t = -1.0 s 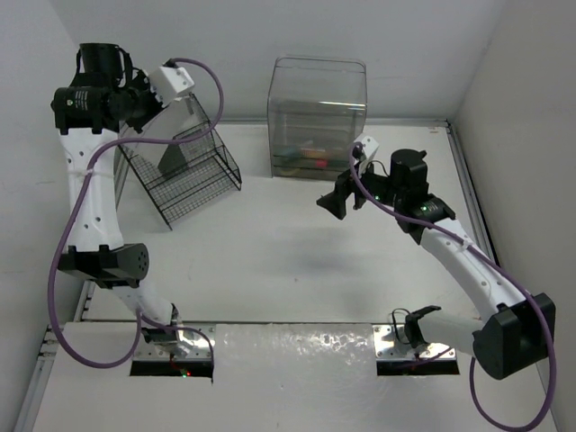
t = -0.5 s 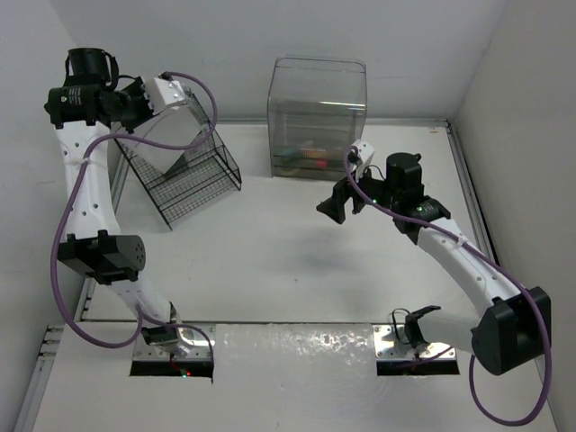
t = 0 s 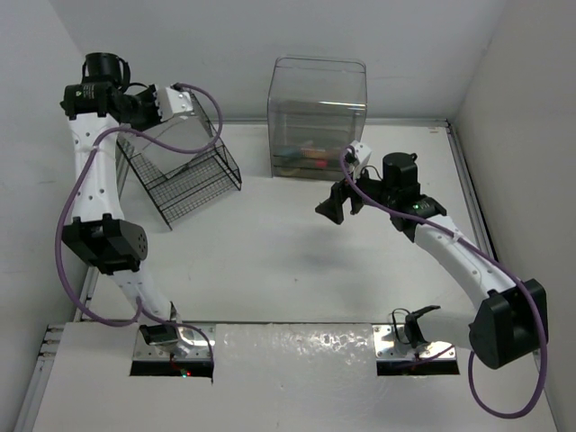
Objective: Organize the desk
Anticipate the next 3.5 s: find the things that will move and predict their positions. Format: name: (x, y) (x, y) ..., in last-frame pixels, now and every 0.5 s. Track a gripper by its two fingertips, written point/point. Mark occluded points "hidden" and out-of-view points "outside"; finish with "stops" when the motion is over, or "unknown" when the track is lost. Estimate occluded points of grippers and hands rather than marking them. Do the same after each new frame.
white paper booklet: (170, 139) (177, 145) (181, 148) stops
robot's left gripper: (162, 118)/(163, 121) (171, 133)/(172, 136) (170, 119)/(176, 132) (146, 85)/(166, 106) (137, 82)/(160, 102) (99, 85)/(138, 101) (172, 223)/(196, 238) (173, 229)/(197, 242)
robot's right gripper: (316, 208)/(334, 187) (314, 210)/(332, 191) (313, 212)/(330, 194) (313, 214)/(330, 196) (313, 216)/(330, 198) (337, 227)/(364, 217) (393, 242)/(426, 247) (401, 241)/(432, 252)

